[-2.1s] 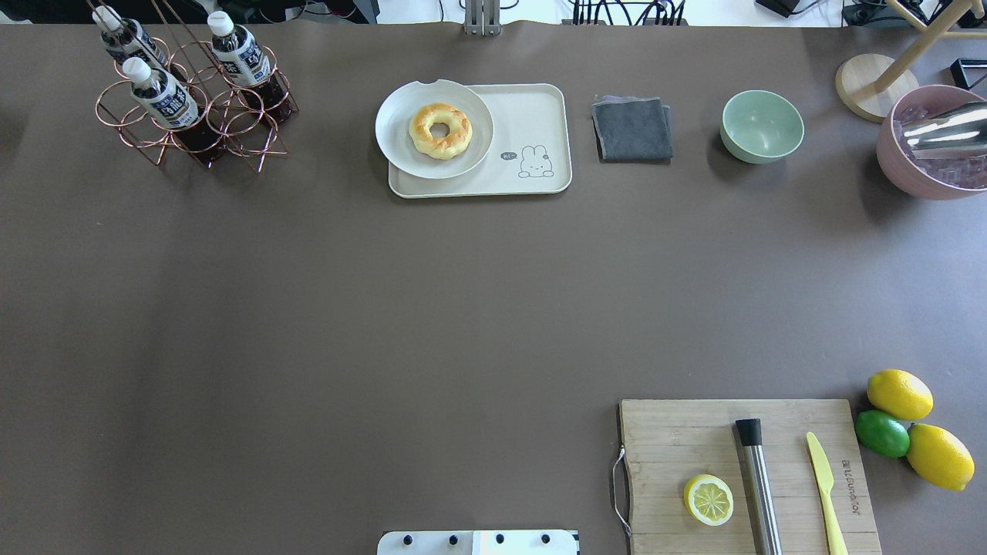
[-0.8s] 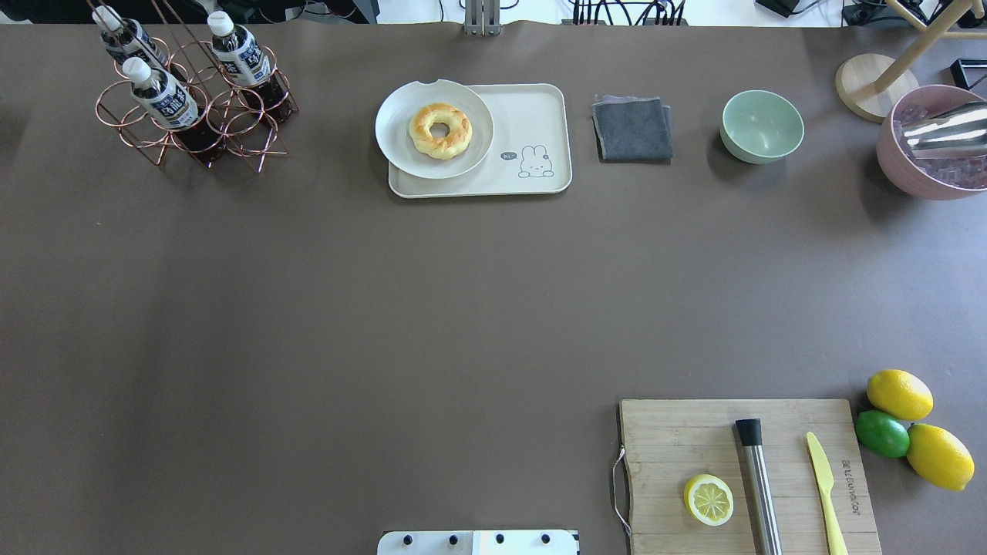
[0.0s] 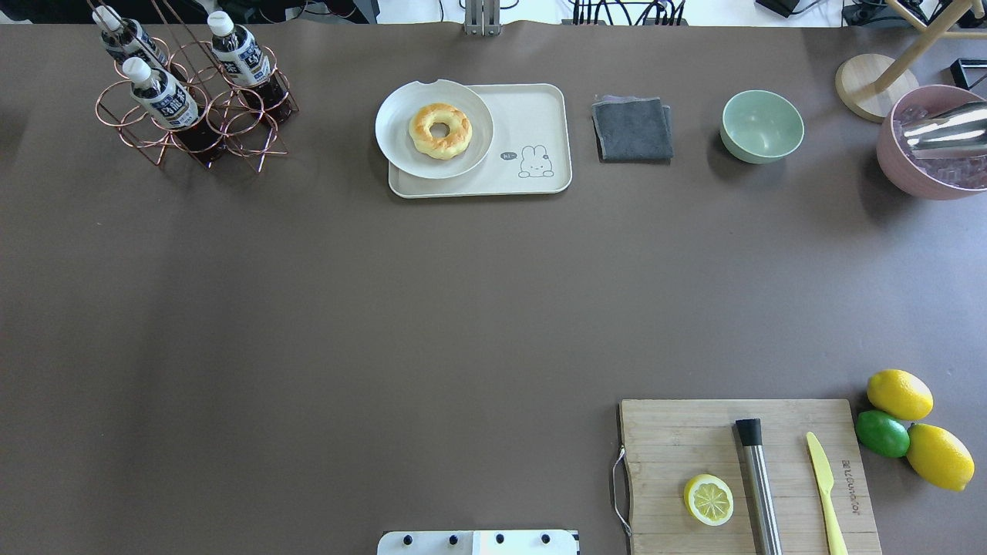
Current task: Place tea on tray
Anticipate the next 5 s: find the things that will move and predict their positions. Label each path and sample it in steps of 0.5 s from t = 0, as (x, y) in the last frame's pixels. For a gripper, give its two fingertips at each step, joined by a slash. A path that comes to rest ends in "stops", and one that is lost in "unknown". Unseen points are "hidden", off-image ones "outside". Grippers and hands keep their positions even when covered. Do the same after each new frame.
robot's left gripper: outside outside outside outside outside outside outside (31, 96)/(89, 115) (42, 83)/(105, 100) (72, 72)/(138, 85) (95, 66)/(160, 75)

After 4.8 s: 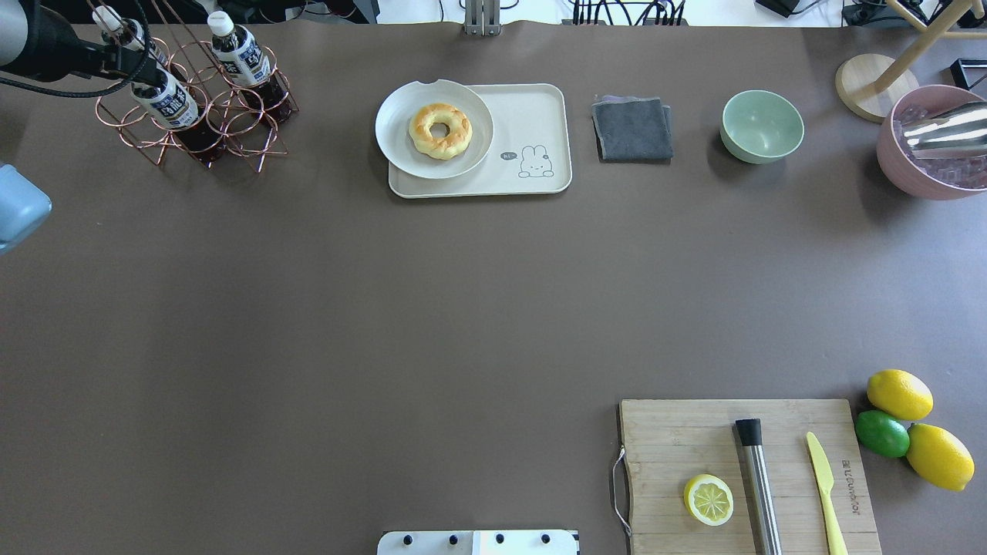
dark tea bottle with white cap: (176, 113) (176, 113) (176, 113) (174, 110) (168, 102) (151, 83) (120, 49) (99, 49) (199, 116) (339, 179) (419, 233)
robot's left gripper: (93, 69)/(157, 79) (103, 62)/(166, 72) (111, 62)/(169, 71) (117, 65)/(163, 74) (127, 65)/(154, 70) (106, 32)/(129, 36) outside outside (122, 49)/(152, 48) (284, 120)/(314, 118) (386, 191)/(415, 189)

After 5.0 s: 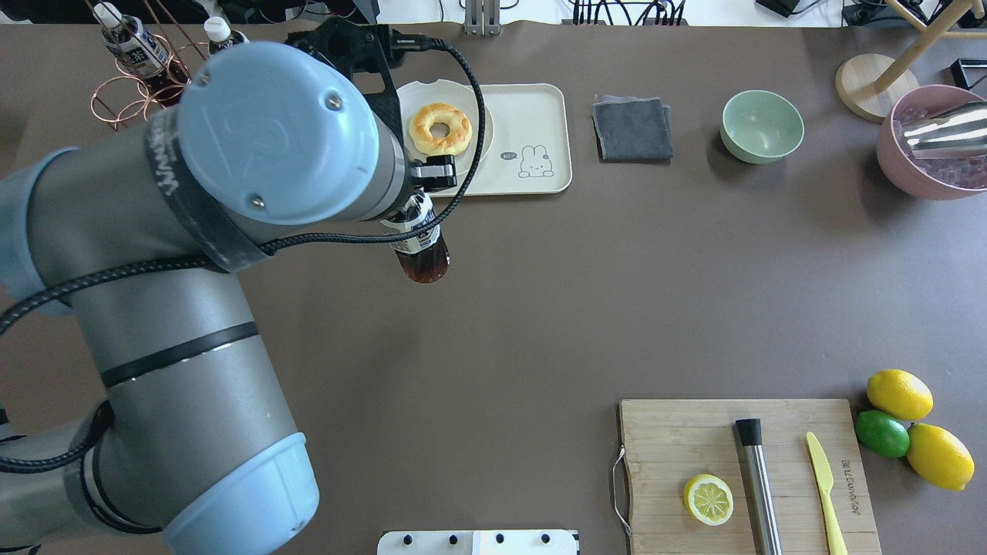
dark tea bottle with white cap: (416, 231) (457, 266) hidden hidden hidden (478, 282) stops
robot's left gripper: (383, 187)/(412, 185) (432, 230)/(460, 229) (453, 244)/(479, 244) (461, 248)/(487, 248) (456, 248)/(495, 250) (435, 235)/(507, 240) (399, 181)/(472, 182) (325, 133)/(395, 128) (180, 119)/(252, 114) outside/(4, 81) outside

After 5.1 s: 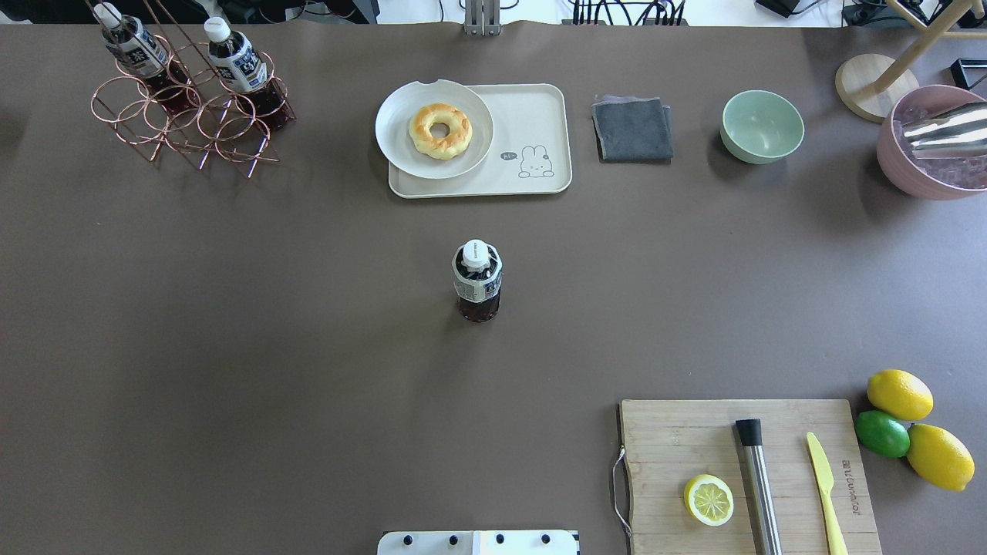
dark tea bottle with white cap: (478, 282) (478, 282) (478, 282) (478, 282) (478, 282) (478, 282) (478, 282) (478, 282) (479, 280) (480, 276) (491, 253)
robot's right gripper: outside (768, 145)/(832, 155) (595, 168)/(664, 180) (493, 215)/(571, 222) (454, 253)/(531, 253) (442, 252)/(516, 249) (443, 250)/(510, 246) (449, 253)/(507, 249) (453, 257)/(503, 254) (467, 262)/(494, 259) (471, 242)/(497, 240)

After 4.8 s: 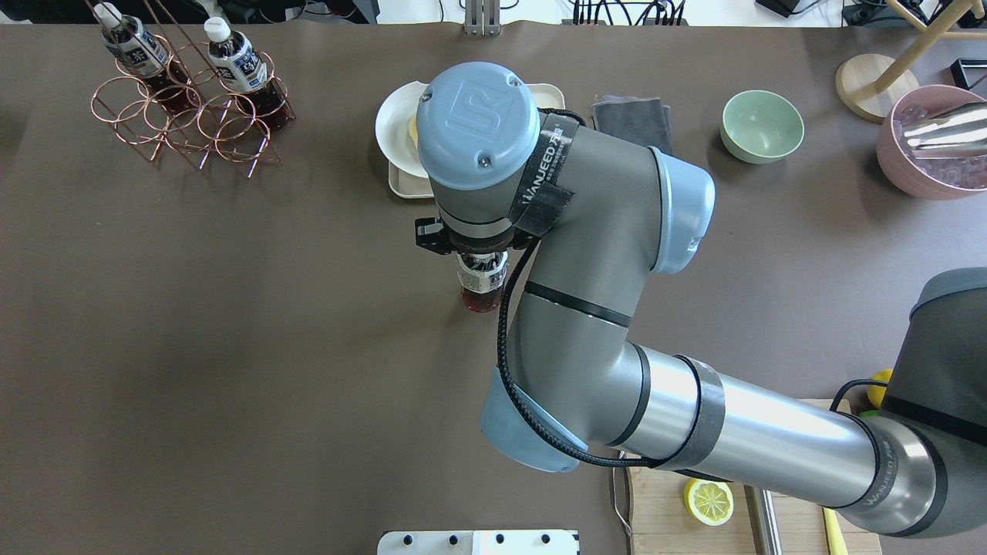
dark tea bottle with white cap: (481, 273) (511, 213) (555, 126) (552, 79) (541, 97) (534, 100) (528, 105) stops
robot's right gripper: (467, 254)/(492, 252) (497, 191)/(523, 189) (552, 94)/(578, 92) (543, 47)/(567, 46) (534, 65)/(556, 63) (526, 73)/(547, 71) (513, 68)/(562, 65) (522, 48)/(585, 47) (650, 73)/(722, 67) (848, 124)/(925, 109) outside

